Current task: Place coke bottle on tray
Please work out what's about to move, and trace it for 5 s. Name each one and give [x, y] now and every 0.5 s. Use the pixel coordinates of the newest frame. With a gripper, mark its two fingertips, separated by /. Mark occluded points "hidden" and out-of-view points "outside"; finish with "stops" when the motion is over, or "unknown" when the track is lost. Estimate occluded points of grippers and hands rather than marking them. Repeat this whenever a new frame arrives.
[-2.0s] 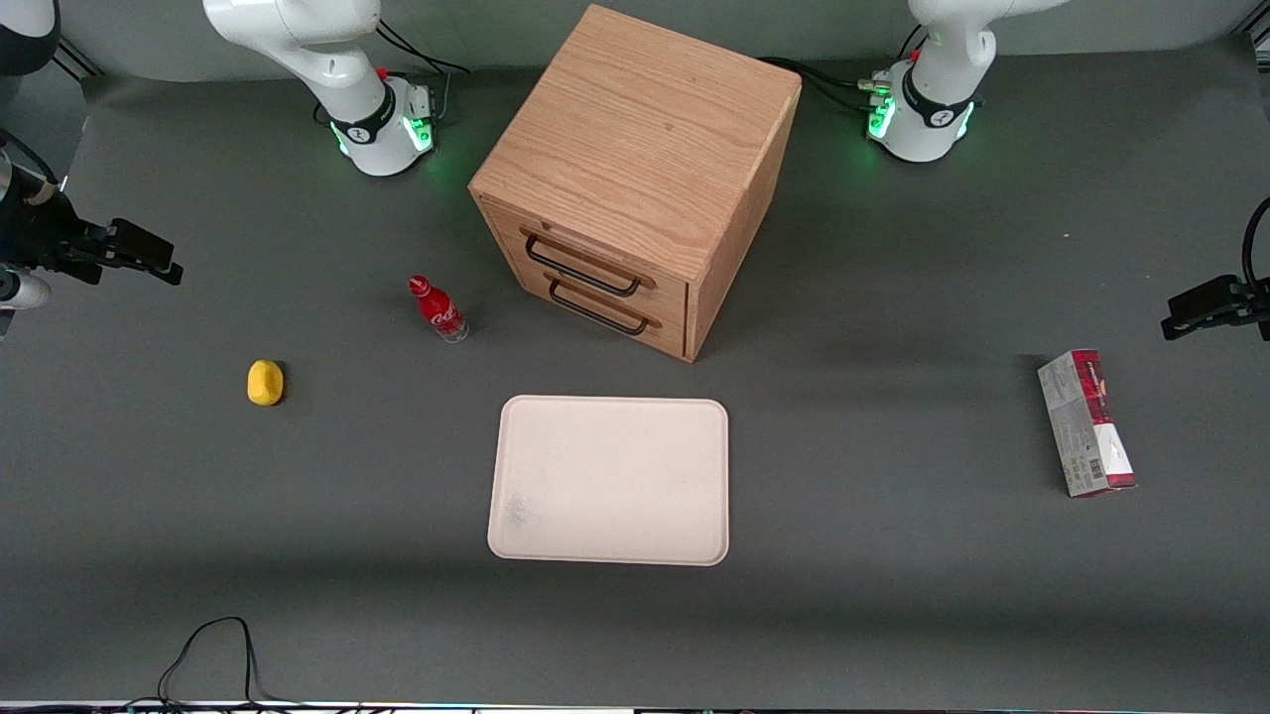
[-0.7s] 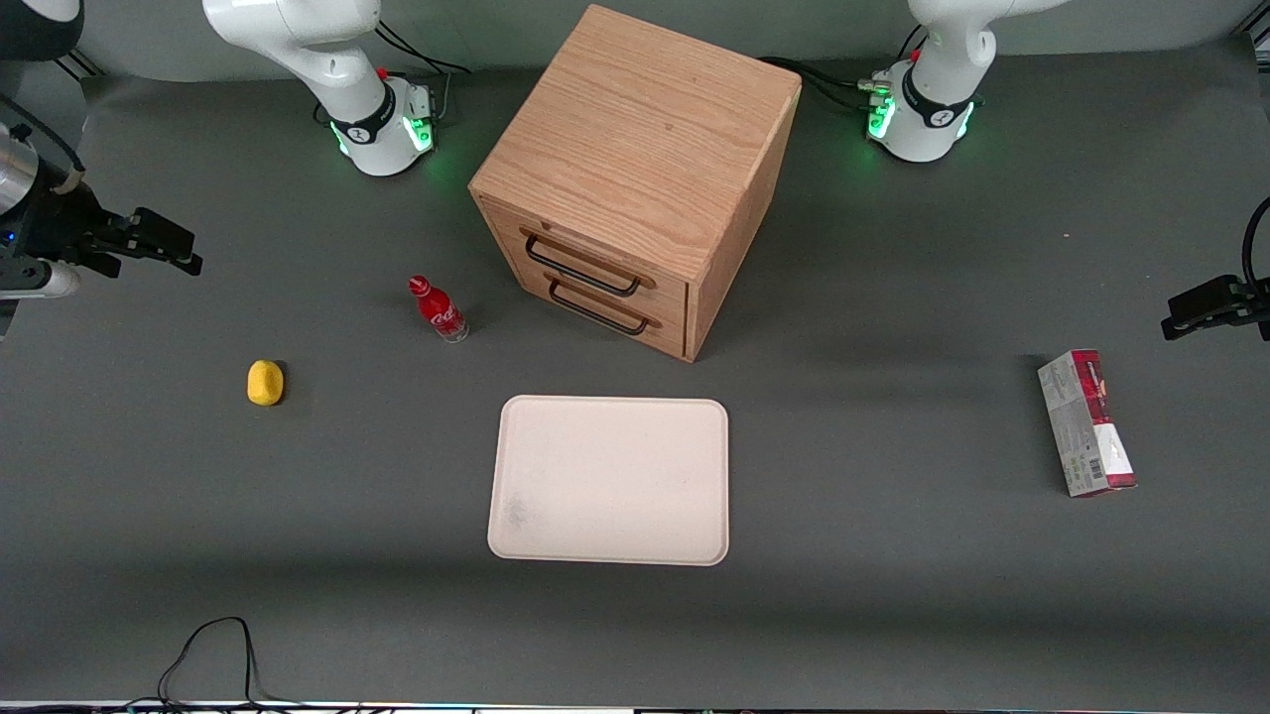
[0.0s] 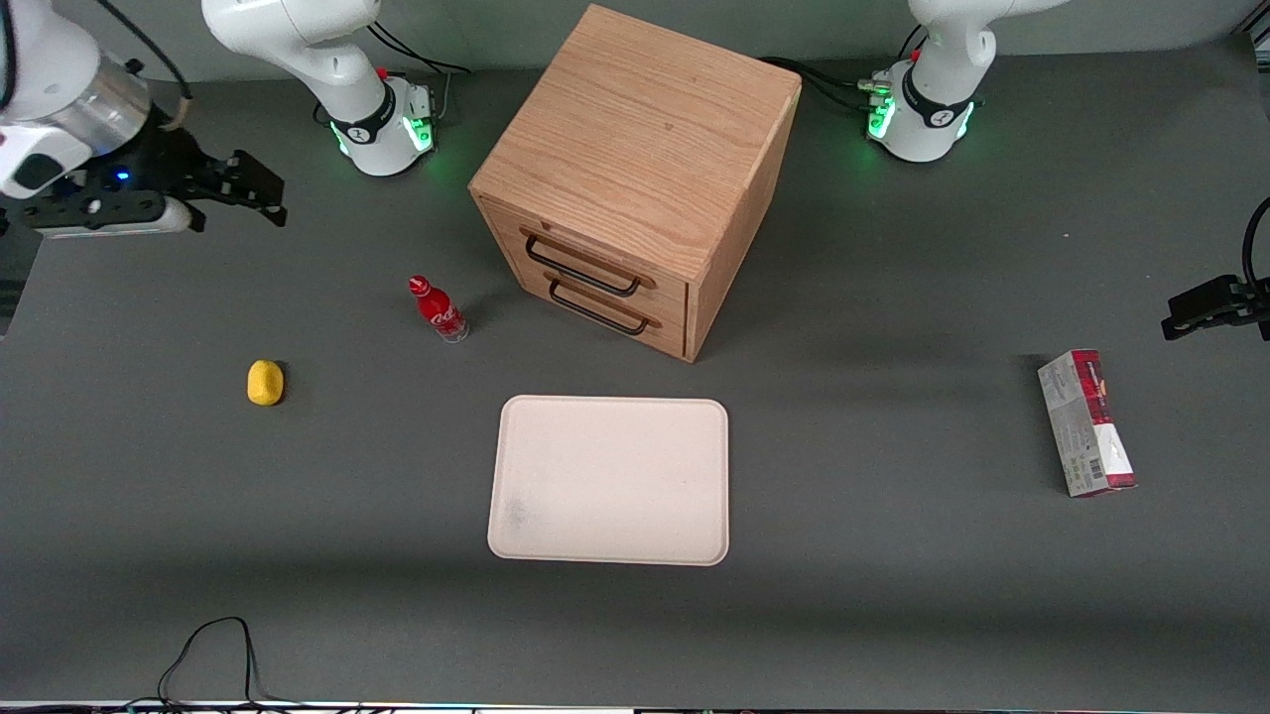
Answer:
red coke bottle: [439, 309] [439, 309] [439, 309] [439, 309] [439, 309] [439, 309] [439, 309] [439, 310] [440, 311] [425, 297] [387, 262]
gripper: [206, 225]/[280, 220] [266, 194]/[339, 191] [293, 193]/[363, 185] [338, 240]/[400, 232] [376, 266]/[432, 258] [404, 275]/[458, 267] [390, 288]/[444, 283] [398, 294]/[450, 290] [417, 296]/[437, 295] [408, 288]/[427, 287] [353, 240]/[375, 239]

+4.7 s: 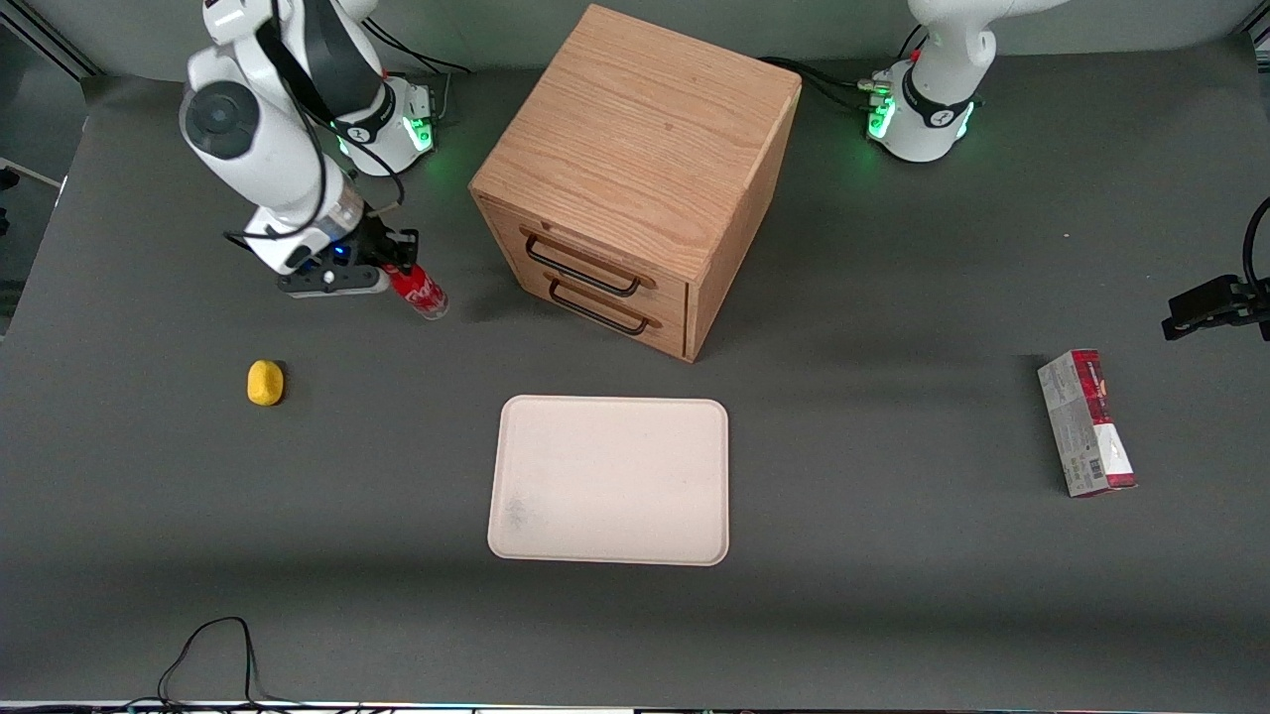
red coke bottle: [413, 286] [368, 243] [376, 257] [421, 310] [466, 362] [493, 409] [505, 446] [508, 471] stops
gripper: [388, 271]/[407, 269] [328, 215]/[351, 213] [318, 229]/[343, 227] [396, 313]/[423, 309] [436, 348]/[461, 344] [464, 392]/[486, 389] [478, 434]/[500, 432] [488, 458]/[509, 456] [481, 463]/[507, 461] [458, 462]/[519, 457] [397, 378]/[467, 373]

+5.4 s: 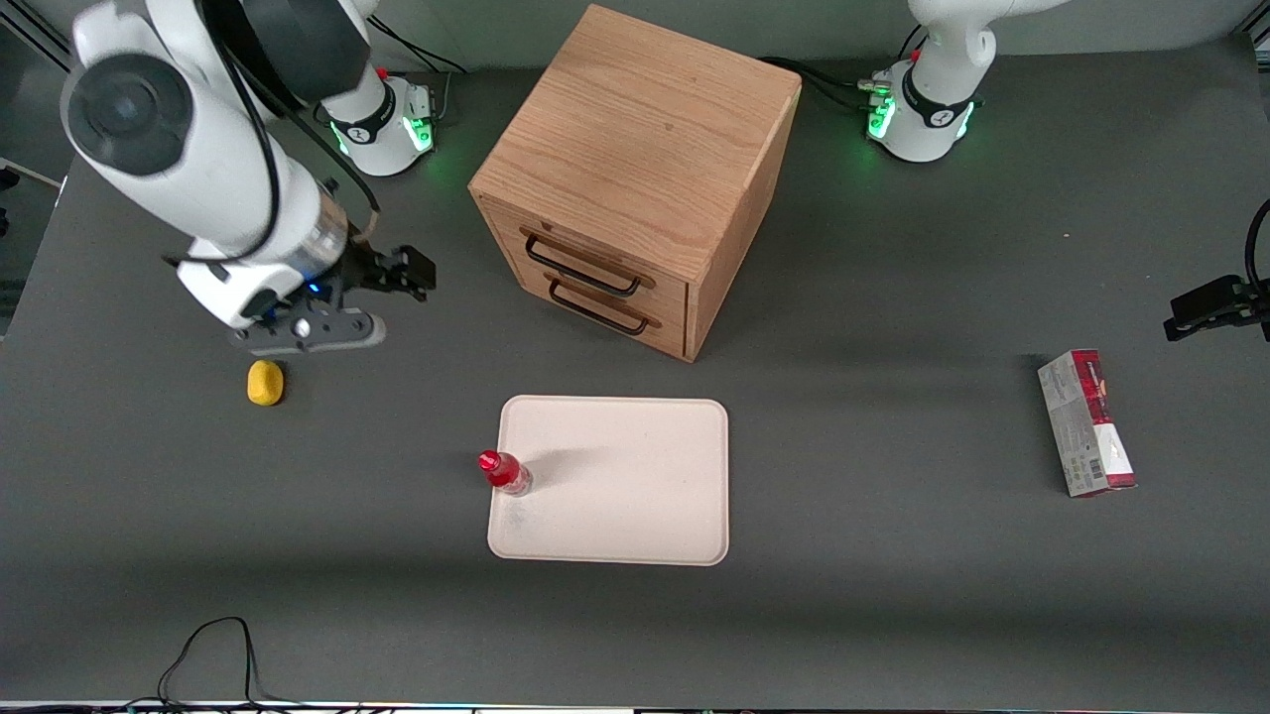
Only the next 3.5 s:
gripper: [343, 298]/[419, 293] [222, 254]/[298, 248] [111, 267]/[186, 256] [82, 303]/[159, 293] [90, 289]/[165, 280] [99, 288]/[173, 279] [95, 297]/[170, 288] [89, 298]/[165, 289]

